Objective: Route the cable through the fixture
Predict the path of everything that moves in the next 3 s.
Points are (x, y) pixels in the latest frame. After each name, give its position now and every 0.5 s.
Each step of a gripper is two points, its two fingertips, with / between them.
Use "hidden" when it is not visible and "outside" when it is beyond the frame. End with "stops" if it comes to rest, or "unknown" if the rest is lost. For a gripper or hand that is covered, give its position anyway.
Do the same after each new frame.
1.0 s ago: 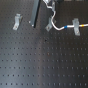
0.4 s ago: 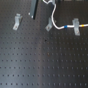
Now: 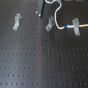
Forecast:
white cable with colored bands: (60, 23) (59, 23) (58, 24) (59, 24) (60, 24) stops
robot gripper: (59, 3)/(61, 3) (56, 4)/(58, 4) (53, 5)/(55, 5) (53, 4)/(55, 3) (53, 3)/(55, 2) (52, 3)/(54, 2) (52, 8)/(53, 8)

